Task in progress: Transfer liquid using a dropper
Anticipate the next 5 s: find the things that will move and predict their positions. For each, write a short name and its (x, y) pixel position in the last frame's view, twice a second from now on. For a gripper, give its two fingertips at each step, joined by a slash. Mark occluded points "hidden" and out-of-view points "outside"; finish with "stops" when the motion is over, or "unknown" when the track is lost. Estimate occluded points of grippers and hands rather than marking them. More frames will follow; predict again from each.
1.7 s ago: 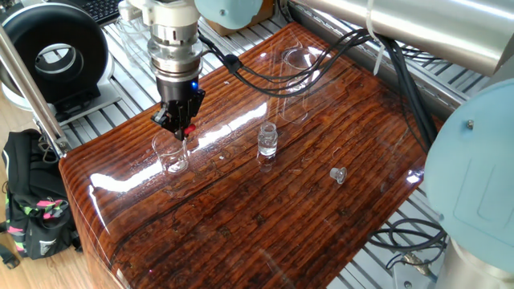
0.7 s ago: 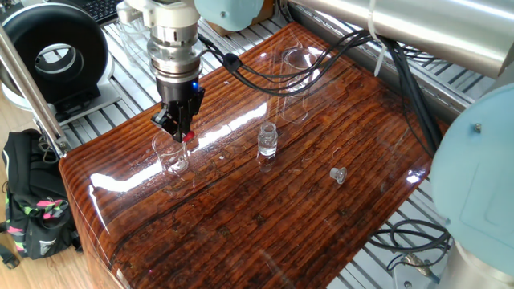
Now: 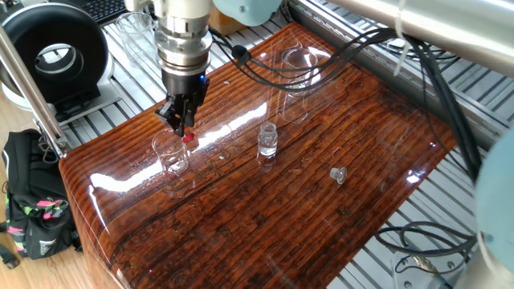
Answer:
gripper: (179, 134)/(189, 125) (183, 133)/(193, 124) (184, 139)/(194, 130) (188, 140)/(197, 131) (185, 138)/(195, 130) (182, 138)/(191, 131) (185, 139)/(193, 131) (186, 140)/(195, 133) stops

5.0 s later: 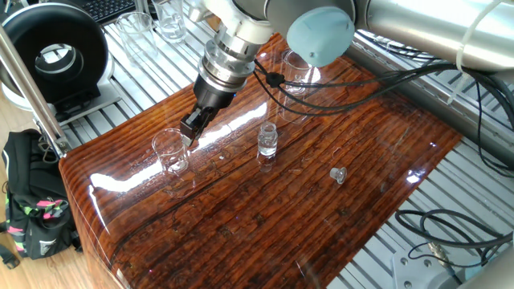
glass dropper with red bulb: (181, 150) (181, 150) (180, 150) (180, 149) (178, 149) (178, 149) (178, 149) (177, 148) (174, 145) stops
gripper: (187, 143)/(195, 137) (184, 142)/(192, 136) (184, 141)/(191, 135) (184, 140)/(190, 135) (182, 140)/(189, 135) (182, 140)/(188, 135) (179, 139)/(185, 135) (176, 138)/(182, 134) (173, 134)/(179, 130) (174, 131)/(179, 127) (175, 128)/(175, 127)

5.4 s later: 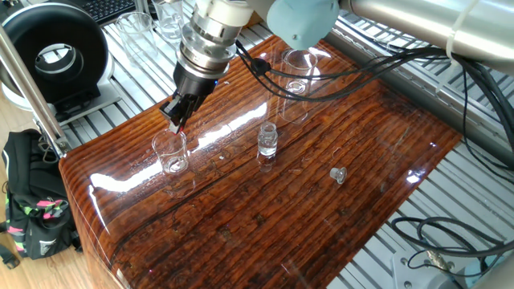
glass dropper with red bulb: (173, 143) (173, 143) (172, 141) (172, 141) (173, 139) (177, 132) (177, 130) (177, 129) (176, 127) (176, 127) (171, 123)
gripper: (174, 127)/(175, 127) (172, 127)/(173, 127) (174, 127)/(174, 127) (177, 125)/(178, 125) (178, 122)/(178, 122) (180, 119)/(181, 118) (180, 118)/(180, 118) (187, 119)/(188, 118) (185, 116)/(186, 116) (177, 109)/(178, 109) (177, 109)/(177, 108)

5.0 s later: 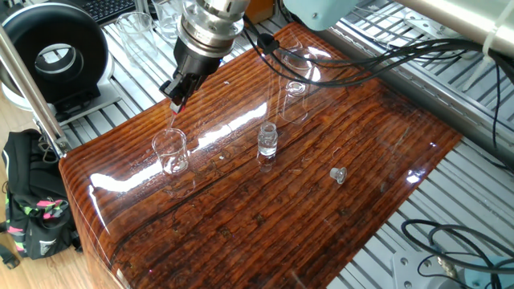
glass dropper with red bulb: (171, 123) (171, 123) (171, 123) (171, 123) (174, 124) (187, 124) (191, 110) (223, 83) (255, 67) (274, 51) (278, 46)
gripper: (181, 112)/(182, 111) (183, 113)/(183, 113) (184, 116)/(185, 116) (192, 118)/(193, 117) (192, 119)/(192, 119) (185, 109)/(186, 109) (191, 98)/(192, 97) (225, 73)/(225, 73) (255, 54)/(255, 53) (275, 36)/(275, 35) (283, 36)/(282, 35)

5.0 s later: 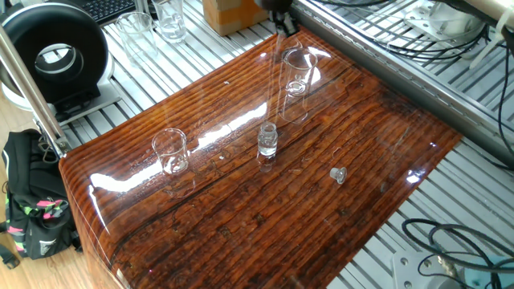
glass dropper with red bulb: (278, 46) (278, 46) (278, 46) (257, 79) (258, 66) (262, 55) (266, 59) (274, 57) (275, 57) (275, 57) (315, 30)
gripper: (280, 32)/(280, 31) (285, 42)/(285, 41) (279, 55)/(279, 55) (264, 68)/(264, 67) (259, 63)/(260, 62) (266, 44)/(266, 44) (267, 47)/(268, 47) (273, 51)/(273, 51) (285, 35)/(285, 35) (295, 16)/(296, 16) (312, 16)/(312, 16)

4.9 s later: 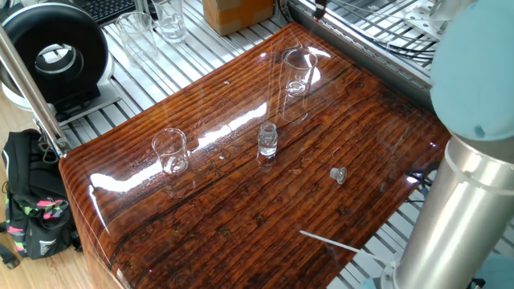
glass dropper with red bulb: (314, 29) (319, 35) (314, 38) (307, 44) (305, 46) (304, 49) (305, 56) (305, 59) (305, 59) (304, 62) (304, 63)
gripper: (315, 17)/(316, 17) (321, 24)/(321, 23) (315, 29)/(315, 29) (307, 34)/(308, 33) (305, 39)/(306, 39) (305, 43)/(305, 43) (308, 47)/(308, 47) (307, 49)/(307, 49) (306, 51)/(306, 51) (306, 54)/(307, 53) (307, 57)/(309, 52)

